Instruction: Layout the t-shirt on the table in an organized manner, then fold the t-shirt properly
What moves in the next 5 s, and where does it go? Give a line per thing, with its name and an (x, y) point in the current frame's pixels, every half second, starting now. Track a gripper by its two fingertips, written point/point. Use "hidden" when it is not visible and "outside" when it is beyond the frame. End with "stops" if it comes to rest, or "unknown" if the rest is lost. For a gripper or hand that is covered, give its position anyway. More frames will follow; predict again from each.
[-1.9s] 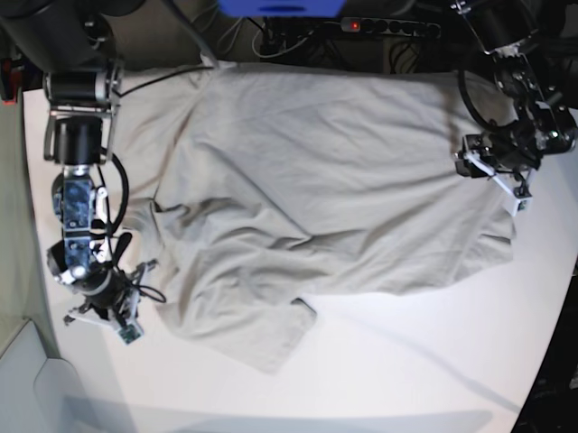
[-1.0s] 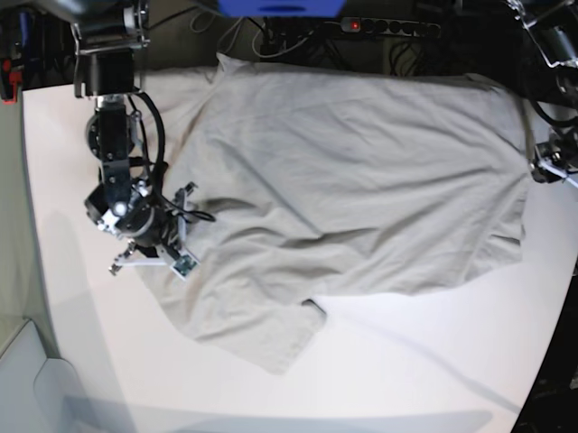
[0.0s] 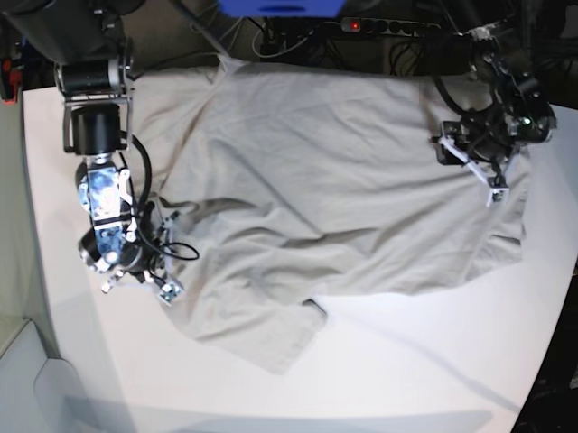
light grey t-shirt: (303, 192) (303, 194) (303, 194) (315, 195) (267, 199) (236, 198) (228, 197) (224, 196) stops
robot's left gripper: (463, 161)/(440, 160) (486, 144)/(464, 146) (496, 136)/(474, 138) (515, 172)/(493, 175) (522, 162)/(501, 166) (508, 177)/(486, 181) (518, 212)/(482, 225) (467, 255)/(436, 270) (439, 257)/(415, 269) (418, 265)/(407, 269) (406, 292)/(403, 293)
robot's right gripper: (164, 261)/(163, 262) (176, 291)/(175, 291) (167, 342)/(166, 342) (210, 298)/(209, 299) (153, 266)/(153, 267) (87, 302)/(86, 302) (180, 205)/(179, 205) (189, 157)/(189, 157) (176, 156)/(176, 157) stops

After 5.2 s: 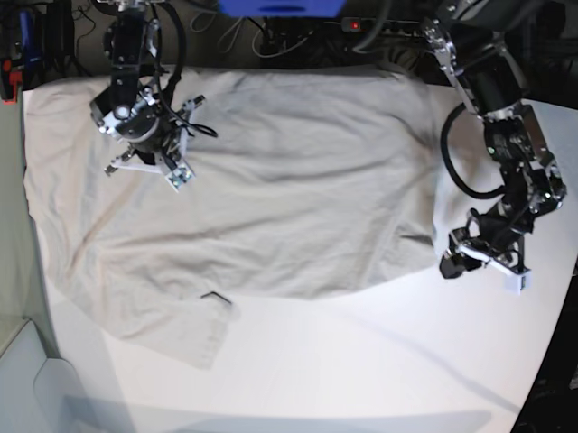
light grey t-shirt: (221, 195) (221, 195) (222, 195) (215, 194) (200, 192) (189, 192) (187, 192) (188, 192) (189, 192) (191, 191) (200, 193)
robot's left gripper: (459, 271)/(443, 276) (445, 246)/(422, 257) (412, 259)/(406, 262) (420, 328)/(419, 328) (306, 237)/(305, 237) (288, 195)/(271, 181) (318, 217)/(284, 193) (325, 196)/(297, 182) (325, 181)/(291, 165) (311, 176)/(304, 173) (376, 242)/(374, 242)

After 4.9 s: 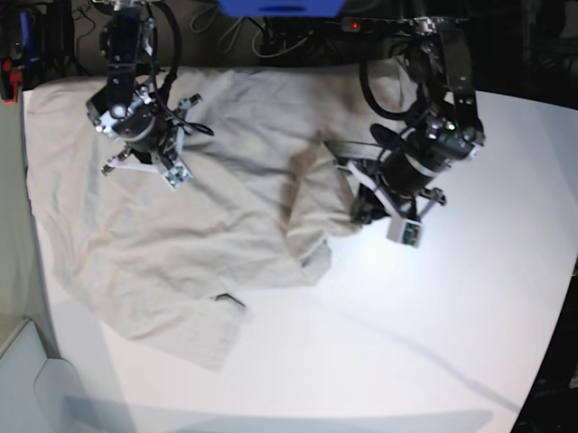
light grey t-shirt: (194, 191) (217, 197) (219, 197) (218, 197) (217, 197) (221, 197) (249, 198) (276, 198) (276, 198) (276, 198) (293, 201)
robot's left gripper: (354, 218)/(353, 218) (444, 316)/(443, 316) (450, 320)/(449, 320) (457, 311)/(445, 314) (441, 279)/(419, 281) (353, 192)/(343, 192) (429, 168)/(419, 169) (482, 155)/(473, 157) (489, 178)/(480, 181) (452, 200)/(442, 203) (465, 259)/(457, 263)
robot's right gripper: (172, 155)/(171, 155) (174, 155)/(174, 155) (173, 157)/(173, 157) (173, 158)/(173, 158) (171, 162)/(171, 162) (161, 178)/(161, 179) (158, 190)/(157, 191) (160, 196)/(159, 196) (165, 196)/(165, 196) (170, 187)/(169, 188) (163, 186)/(163, 186)

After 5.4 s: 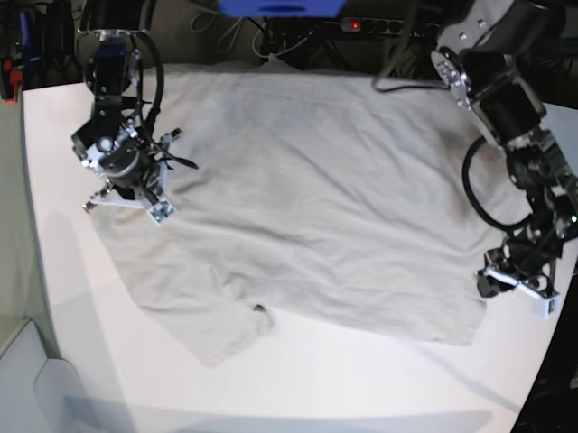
light grey t-shirt: (307, 203) (302, 206) (291, 216) (284, 215) (290, 220) stops
robot's left gripper: (490, 291)/(481, 294) (500, 178)/(489, 180) (494, 156)/(485, 158) (487, 125)/(477, 127) (471, 146)/(461, 148) (498, 184)/(489, 187) (499, 143)/(490, 145) (524, 142)/(516, 145) (537, 145)/(528, 148) (535, 120)/(493, 125) (511, 108)/(476, 111)
robot's right gripper: (153, 192)/(153, 192) (164, 202)/(164, 202) (156, 270)/(156, 270) (128, 312)/(127, 312) (129, 273)/(129, 273) (117, 248)/(116, 249) (138, 220)/(137, 220) (127, 235)/(126, 235) (84, 224)/(83, 224) (69, 150)/(55, 154) (75, 125)/(55, 130)

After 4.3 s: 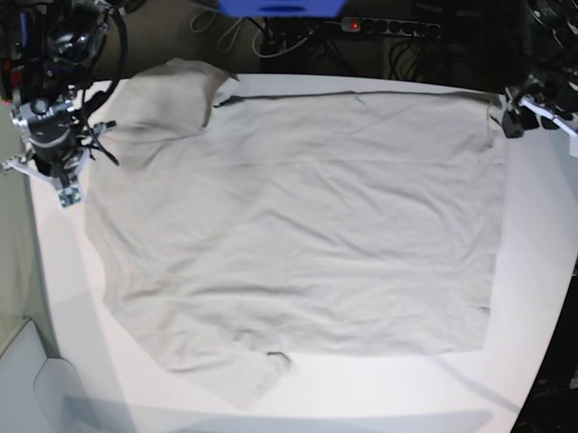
robot's left gripper: (542, 129)/(509, 134) (514, 111)/(471, 115) (509, 105)/(483, 108) (502, 106)/(491, 107) (499, 111)/(497, 111) (506, 127)/(504, 128) (515, 147)/(512, 147) (513, 144)/(511, 144) (513, 144)/(511, 144) (513, 143)/(510, 144) (518, 155)/(516, 156)
robot's right gripper: (70, 175)/(69, 175) (78, 131)/(58, 136) (70, 122)/(51, 127) (69, 120)/(49, 125) (81, 100)/(58, 103) (114, 108)/(85, 112) (128, 91)/(100, 94) (158, 91)/(129, 98) (163, 84)/(135, 91) (158, 93)/(148, 96) (144, 107)/(142, 108)

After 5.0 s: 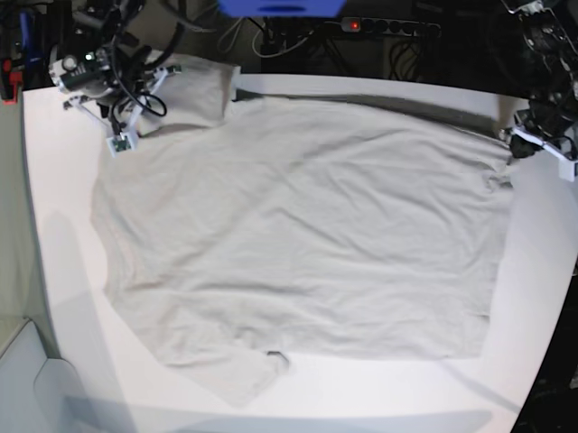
light grey t-shirt: (293, 228) (294, 239) (295, 250) (296, 261) (296, 269) stops
robot's left gripper: (518, 155)/(516, 156) (528, 186)/(525, 186) (525, 197)/(523, 197) (527, 217)/(525, 217) (520, 215)/(518, 216) (521, 228)/(519, 229) (517, 223)/(515, 224) (517, 228)/(516, 229) (515, 213)/(504, 221) (534, 198)/(499, 217) (523, 189)/(486, 205)
robot's right gripper: (144, 107)/(142, 108) (141, 143)/(139, 143) (130, 191)/(128, 192) (139, 208)/(137, 208) (139, 237)/(137, 237) (147, 238)/(146, 238) (148, 246)/(147, 246) (150, 247)/(148, 247) (158, 240)/(146, 243) (132, 226)/(109, 229) (129, 219)/(105, 223)

